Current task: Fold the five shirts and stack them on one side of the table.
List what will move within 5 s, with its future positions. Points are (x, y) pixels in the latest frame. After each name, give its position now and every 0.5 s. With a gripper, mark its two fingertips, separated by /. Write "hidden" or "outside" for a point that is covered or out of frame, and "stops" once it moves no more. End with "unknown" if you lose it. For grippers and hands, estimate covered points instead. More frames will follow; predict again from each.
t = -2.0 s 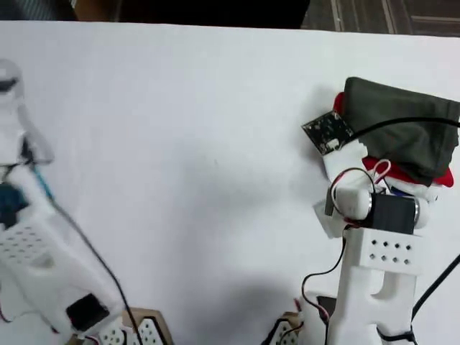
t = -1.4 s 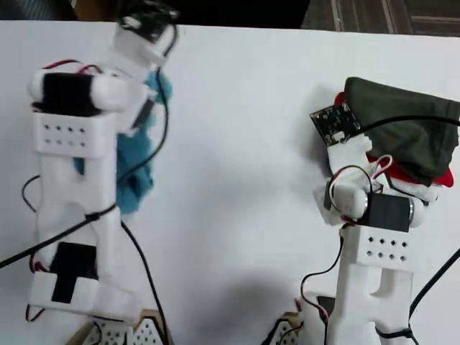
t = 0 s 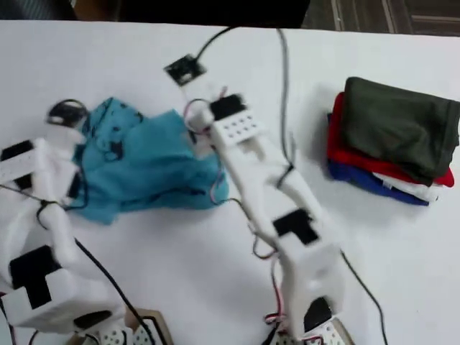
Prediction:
teal printed T-shirt: (142, 165) (97, 176) (94, 184) (92, 193) (92, 189) (130, 167) (132, 169) (133, 171) (134, 173) (148, 177) (167, 175)
left gripper: (76, 199)/(70, 201) (1, 180)/(0, 183) (7, 197)/(4, 200) (14, 218)/(9, 221) (12, 219)/(6, 222) (38, 211)/(32, 213) (61, 187)/(43, 189) (75, 173)/(49, 175) outside outside (9, 210)/(0, 213)
right gripper: (193, 147)/(210, 137) (161, 178)/(180, 166) (142, 177)/(161, 165) (119, 175)/(137, 161) (130, 188)/(137, 184) (191, 149)/(198, 145) (200, 138)/(213, 133) (183, 144)/(203, 135) (159, 171)/(175, 161) (199, 177)/(206, 173) (231, 150)/(238, 146)

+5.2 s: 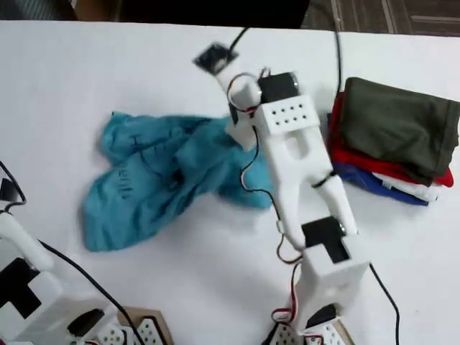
teal printed T-shirt: (172, 173) (171, 174) (170, 174) (169, 174) (170, 176) (173, 180) stops
left gripper: (9, 210)/(0, 213) (11, 206)/(1, 210) (11, 206)/(1, 210) (11, 206)/(1, 210) (14, 204)/(4, 208) (21, 197)/(12, 202) (25, 193)/(16, 198) (25, 193)/(16, 198) (28, 196)/(18, 201) (35, 201)/(24, 204) (37, 202)/(26, 206)
right gripper: (234, 137)/(241, 133) (219, 141)/(238, 135) (216, 145)/(230, 140) (213, 149)/(223, 144) (215, 156)/(223, 152) (225, 170)/(234, 165) (232, 171)/(245, 166) (231, 168)/(248, 160) (227, 175)/(241, 167) (230, 163)/(247, 156) (219, 169)/(240, 160)

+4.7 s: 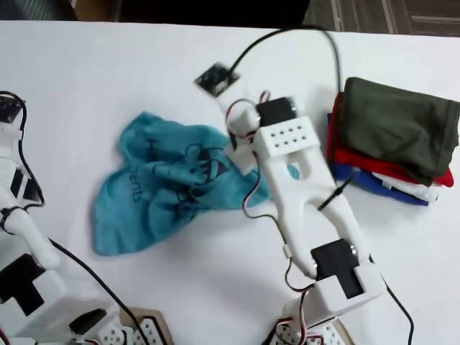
teal printed T-shirt: (175, 183) (175, 183) (175, 183) (175, 183) (175, 183) (175, 183) (178, 184) (178, 184) (178, 184) (179, 178) (182, 173)
right gripper: (231, 157)/(251, 149) (211, 178)/(232, 167) (214, 179)/(228, 172) (216, 180)/(226, 174) (217, 180)/(230, 172) (220, 181)/(234, 173) (231, 189)/(242, 184) (232, 189)/(246, 184) (227, 186)/(236, 181) (227, 150)/(235, 146) (220, 124)/(236, 120)

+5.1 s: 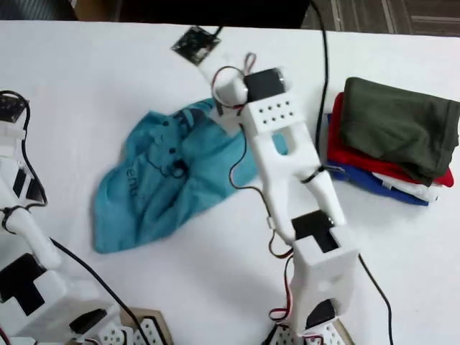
teal printed T-shirt: (183, 172) (182, 171) (185, 171) (187, 170) (190, 168) (193, 167) (200, 156) (208, 146) (209, 125) (204, 115) (208, 155)
left gripper: (41, 202)/(29, 206) (77, 216)/(60, 221) (117, 240)/(92, 235) (139, 255)/(113, 246) (133, 254)/(117, 249) (126, 254)/(120, 253) (112, 213)/(106, 214) (98, 173)/(92, 175) (72, 133)/(67, 136) (31, 112)/(25, 116) (6, 131)/(0, 135)
right gripper: (218, 120)/(236, 115) (262, 146)/(269, 142) (282, 140)/(289, 136) (295, 134)/(302, 130) (297, 126)/(303, 123) (298, 119)/(305, 116) (297, 102)/(303, 99) (295, 86)/(302, 82) (303, 49)/(311, 46) (338, 17)/(348, 15) (388, 63)/(398, 61)

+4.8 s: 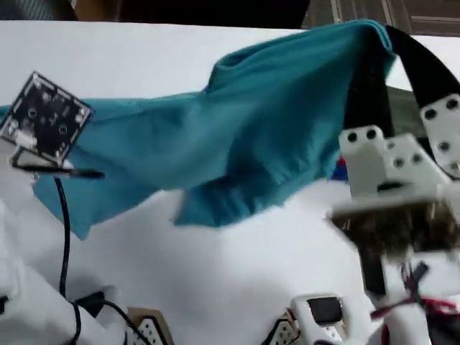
teal printed T-shirt: (203, 132) (216, 189) (230, 246) (178, 152) (172, 155) (173, 181) (169, 183) (169, 185) (168, 187) (167, 189) (165, 191)
left gripper: (6, 115)/(0, 119) (6, 155)/(0, 160) (6, 196)/(0, 200) (18, 109)/(11, 113) (56, 118)/(50, 121) (63, 165)/(57, 168) (68, 200)/(62, 203) (69, 215)/(63, 218) (66, 228)/(56, 229) (66, 244)/(47, 241) (61, 204)/(37, 207)
right gripper: (371, 27)/(382, 26) (414, 116)/(421, 114) (457, 205)/(459, 201) (320, 8)/(332, 8) (256, 52)/(264, 49) (253, 113)/(260, 110) (250, 179)/(256, 175) (254, 213)/(260, 209) (249, 230)/(256, 221) (250, 234)/(260, 218) (247, 218)/(264, 201)

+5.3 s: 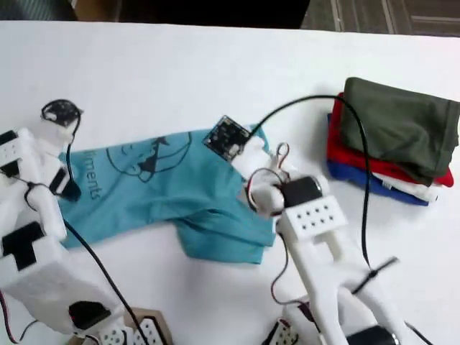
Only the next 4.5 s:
left gripper: (78, 201)/(50, 199) (67, 183)/(39, 181) (71, 178)/(50, 178) (76, 173)/(62, 174) (73, 167)/(66, 168) (57, 158)/(48, 160) (60, 174)/(42, 174) (58, 197)/(40, 194) (61, 200)/(47, 197) (67, 199)/(54, 197)

